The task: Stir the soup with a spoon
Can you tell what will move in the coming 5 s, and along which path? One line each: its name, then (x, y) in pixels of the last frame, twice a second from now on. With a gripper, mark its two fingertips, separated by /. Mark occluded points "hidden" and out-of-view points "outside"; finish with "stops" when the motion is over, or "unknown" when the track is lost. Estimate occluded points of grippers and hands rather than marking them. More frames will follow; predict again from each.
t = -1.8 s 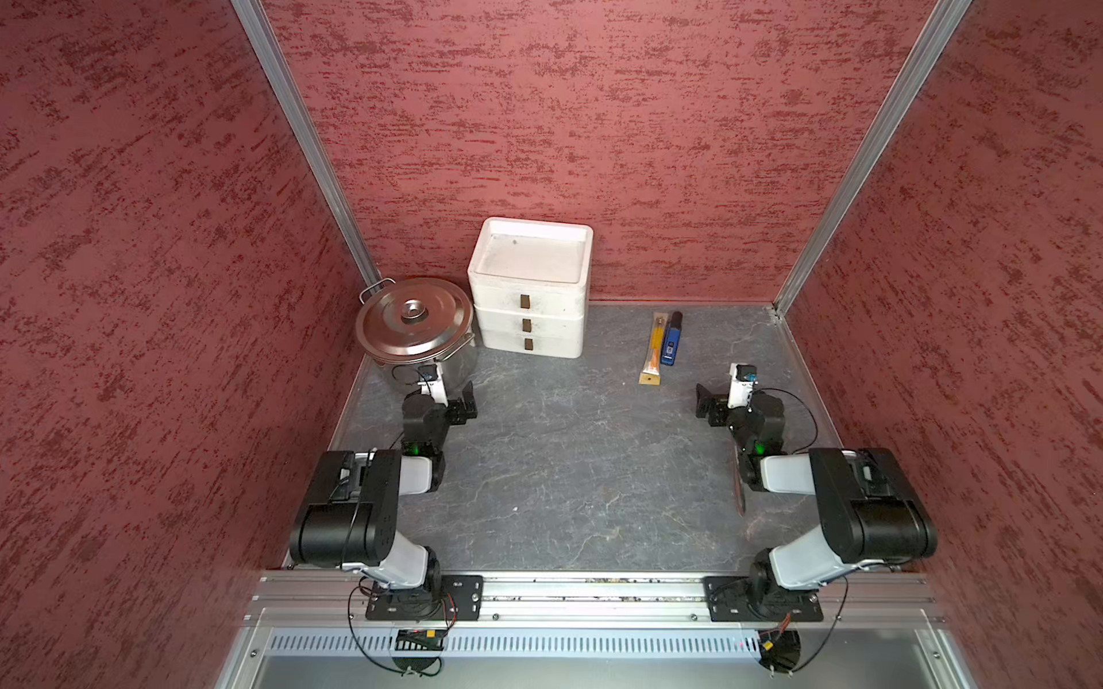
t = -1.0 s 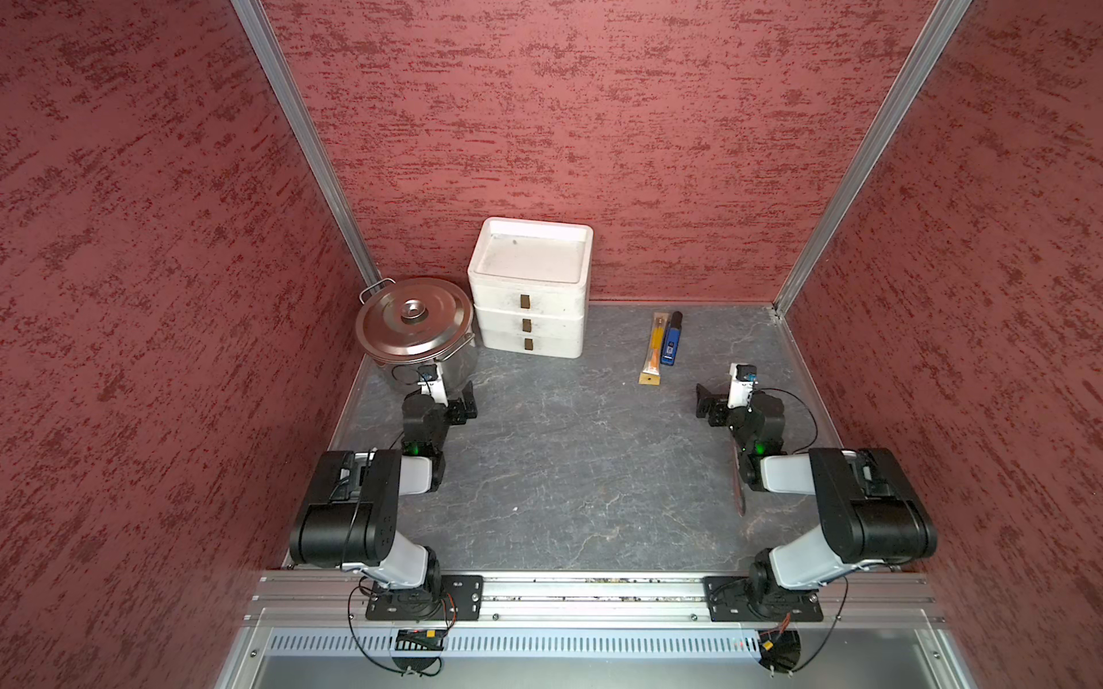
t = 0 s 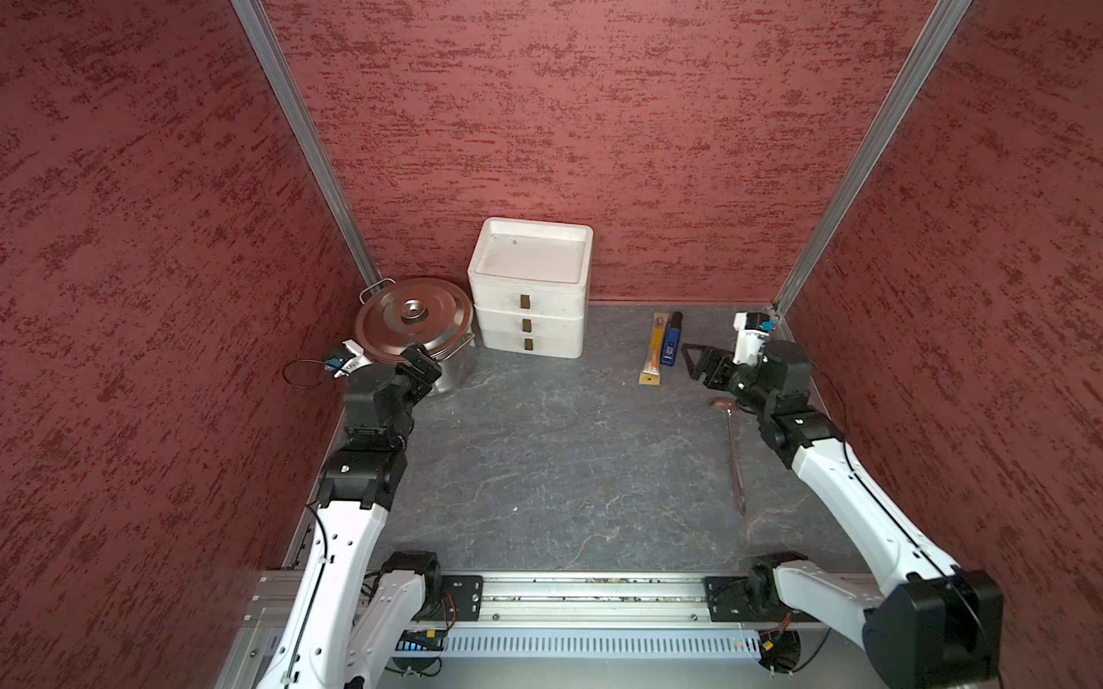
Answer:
stainless steel pot: (419, 336) (419, 336) (419, 336) (419, 336) (419, 336) (419, 336) (419, 336) (427, 354) (484, 411) (560, 433) (595, 436)
round steel lid with knob: (414, 319) (414, 319) (414, 319) (414, 319) (414, 319) (414, 319) (414, 319) (422, 335) (480, 395) (559, 419) (597, 424)
robot's left gripper: (385, 379)/(420, 346) (417, 410)/(451, 374) (393, 422)/(439, 393) (392, 444)/(440, 418) (391, 448)/(440, 423) (391, 447)/(440, 423) (390, 445)/(439, 422) (383, 434)/(434, 413) (381, 420)/(433, 398) (405, 409)/(452, 386) (456, 413)/(499, 396)
robot's right gripper: (682, 347)/(710, 353) (567, 360)/(585, 370) (477, 371)/(493, 384) (457, 352)/(467, 367) (450, 338)/(458, 351) (454, 342)/(459, 352) (459, 345)/(460, 348) (469, 358)/(471, 360) (539, 404)/(541, 406) (653, 420)/(656, 421) (675, 420)/(680, 423)

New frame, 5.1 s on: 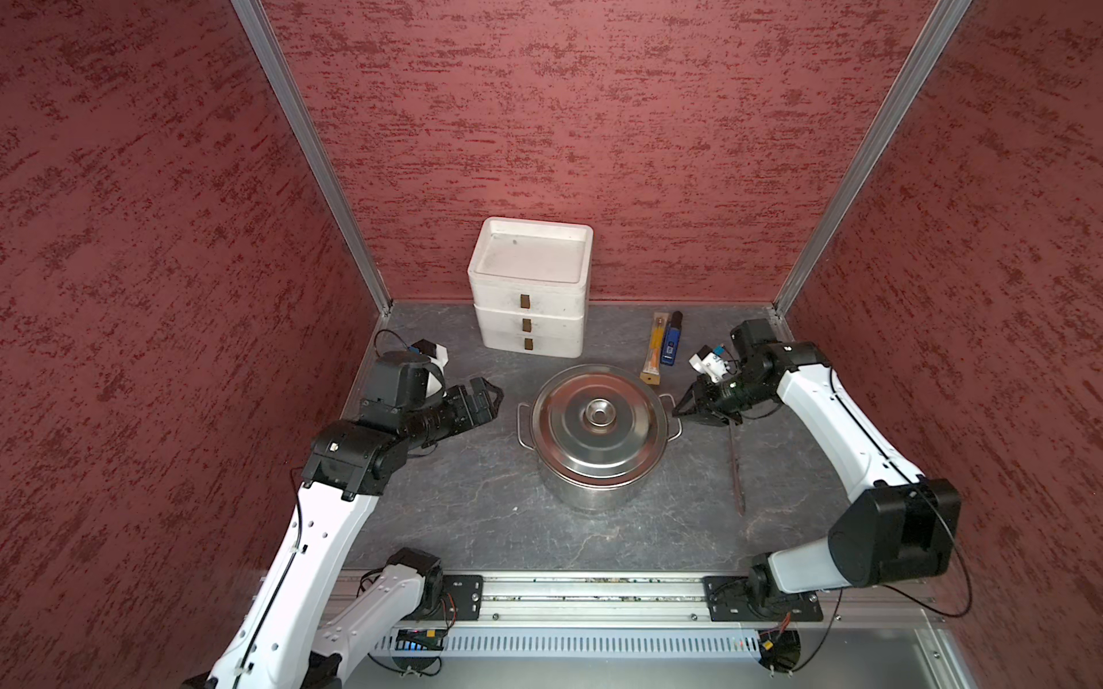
round steel lid with knob: (600, 424) (600, 424) (600, 424) (600, 424) (600, 424) (598, 422) (597, 422) (638, 371) (709, 352) (741, 367) (731, 365)
robot's left gripper: (459, 411)/(501, 394) (446, 395)/(488, 377) (446, 395)/(485, 373) (439, 399)/(478, 378) (439, 398)/(479, 376) (434, 397)/(475, 374) (423, 394)/(466, 368) (421, 377)/(466, 355) (440, 334)/(487, 321) (446, 330)/(492, 318) (449, 332)/(495, 321)
robot's right gripper: (674, 415)/(683, 419) (674, 397)/(702, 398) (588, 432)/(620, 406) (582, 427)/(612, 403) (586, 418)/(608, 400) (594, 423)/(618, 401) (593, 423)/(611, 404) (599, 389)/(619, 375) (725, 332)/(753, 337) (739, 351)/(763, 358) (737, 332)/(751, 336)

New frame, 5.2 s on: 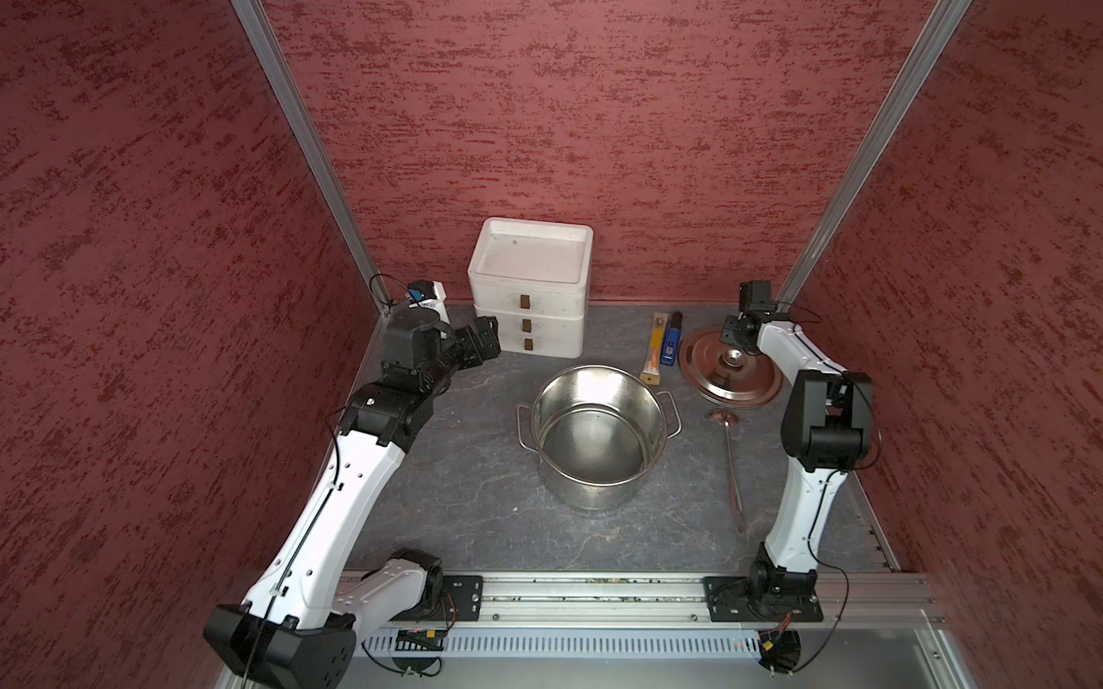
long metal spoon: (731, 467) (731, 467) (731, 467) (731, 467) (731, 467) (731, 467) (719, 464) (704, 462) (719, 423) (674, 379) (653, 370)
robot's left gripper: (449, 332)/(494, 321) (434, 338)/(481, 325) (424, 344)/(469, 327) (436, 341)/(479, 326) (438, 327)/(481, 316) (441, 321)/(484, 311) (436, 319)/(480, 309) (463, 309)/(507, 317) (518, 312)/(554, 352) (627, 361)/(633, 422) (661, 386)/(660, 431)
robot's right gripper: (736, 335)/(753, 340) (736, 338)/(760, 347) (734, 348)/(763, 360) (725, 391)/(751, 407) (719, 444)/(746, 464) (711, 451)/(737, 467) (703, 447)/(718, 456) (703, 448)/(704, 449) (723, 399)/(724, 400) (664, 342)/(664, 343) (636, 343)/(636, 344)

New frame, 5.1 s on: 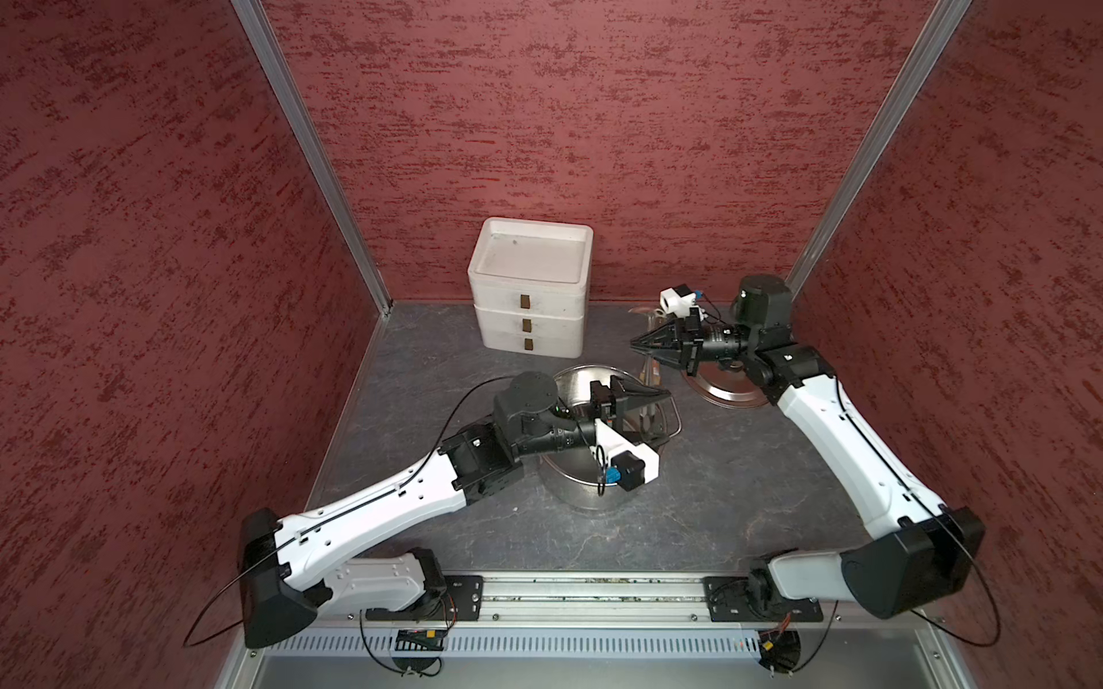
long metal spoon: (650, 369) (645, 369) (611, 378) (568, 389) (570, 425) (580, 405) (614, 413) (632, 455) (599, 432) (566, 410) (609, 407)
robot's left gripper: (668, 394)/(667, 435) (669, 397)/(668, 419) (667, 398)/(666, 405) (626, 366)/(627, 368) (595, 387)/(596, 388) (583, 355)/(585, 357) (648, 356)/(649, 358) (669, 419)/(669, 421) (597, 419)/(598, 420) (576, 360)/(578, 361) (637, 360)/(638, 361)
robot's right gripper: (631, 343)/(631, 345) (627, 346)/(627, 348) (625, 354)/(625, 358) (659, 367)/(669, 382) (682, 370)/(707, 383) (692, 371)/(719, 382) (699, 375)/(727, 387) (702, 382)/(730, 394) (687, 380)/(714, 392) stops

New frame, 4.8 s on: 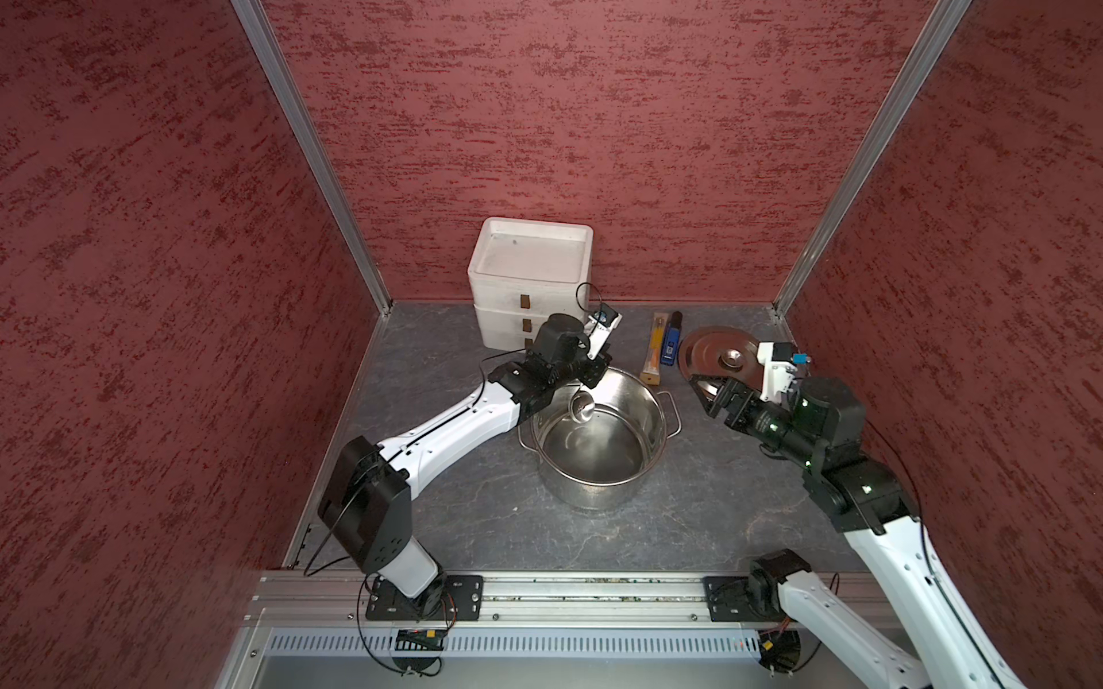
long metal spoon: (586, 393) (633, 429) (606, 462) (562, 437) (604, 403) (633, 430) (602, 433) (556, 426) (584, 392) (639, 426) (601, 459)
robot's left gripper: (607, 345)/(608, 346) (673, 388)/(674, 390) (644, 438)/(645, 440) (570, 385)/(571, 387) (616, 343)/(617, 344) (680, 391)/(681, 392) (640, 426)/(641, 428) (570, 378)/(571, 379) (603, 338)/(605, 339) (678, 382)/(679, 383) (637, 424)/(638, 426)
robot's right gripper: (690, 379)/(717, 391) (691, 379)/(718, 391) (689, 381)/(715, 394) (683, 379)/(708, 392) (687, 375)/(713, 388) (693, 376)/(719, 388) (685, 375)/(712, 387) (683, 370)/(713, 384) (711, 347)/(751, 363) (740, 347)/(779, 368) (730, 362)/(765, 385)

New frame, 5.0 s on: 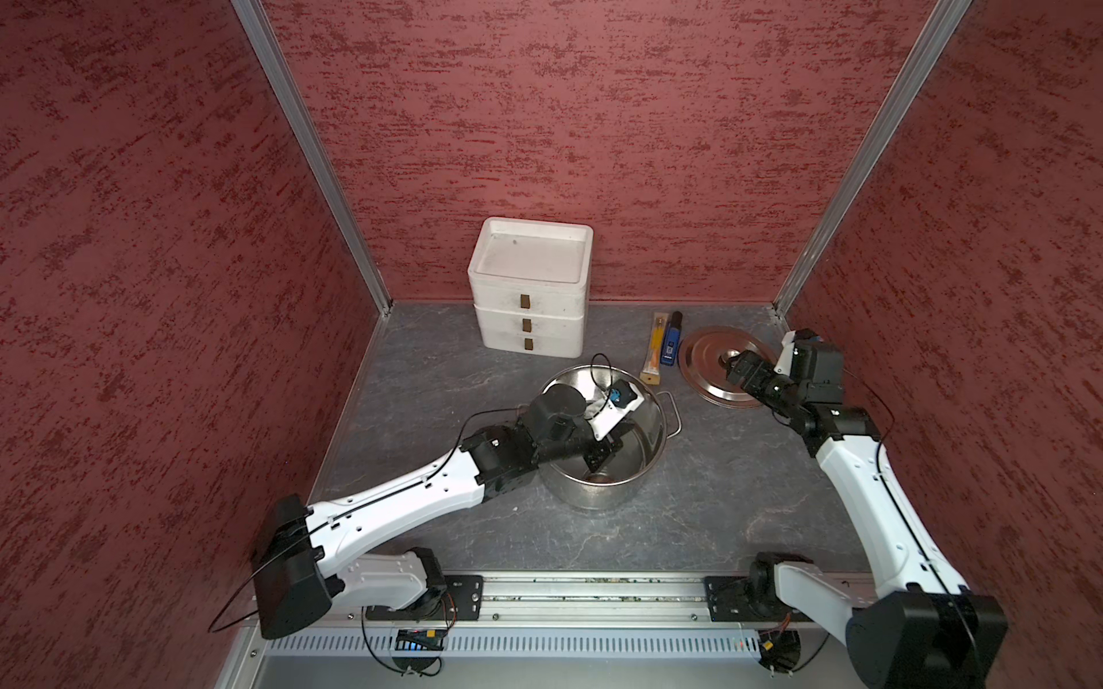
long metal spoon: (598, 462) (553, 419) (598, 393) (639, 432) (607, 459) (565, 422) (601, 396) (636, 426) (616, 455) (576, 441) (583, 402)
robot's left gripper: (631, 424)/(633, 426) (568, 369)/(569, 370) (619, 342)/(620, 343) (677, 387)/(678, 389) (640, 425)/(641, 427) (571, 370)/(573, 371) (619, 341)/(620, 342) (677, 383)/(678, 385) (658, 422)/(659, 424) (582, 390)/(584, 391) (598, 353)/(600, 355)

